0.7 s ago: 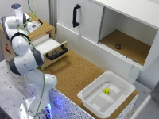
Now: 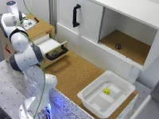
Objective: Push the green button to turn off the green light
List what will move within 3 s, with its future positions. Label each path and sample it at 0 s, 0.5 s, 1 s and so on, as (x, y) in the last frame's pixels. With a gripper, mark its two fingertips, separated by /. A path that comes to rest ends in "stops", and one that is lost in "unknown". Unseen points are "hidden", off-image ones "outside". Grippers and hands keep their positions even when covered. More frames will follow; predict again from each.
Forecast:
gripper: (21, 32)/(19, 33) (21, 33)/(21, 33) (19, 32)/(19, 32) (26, 32)/(23, 34) (46, 37)/(37, 38) (58, 45)/(50, 42) (60, 53)/(53, 50)

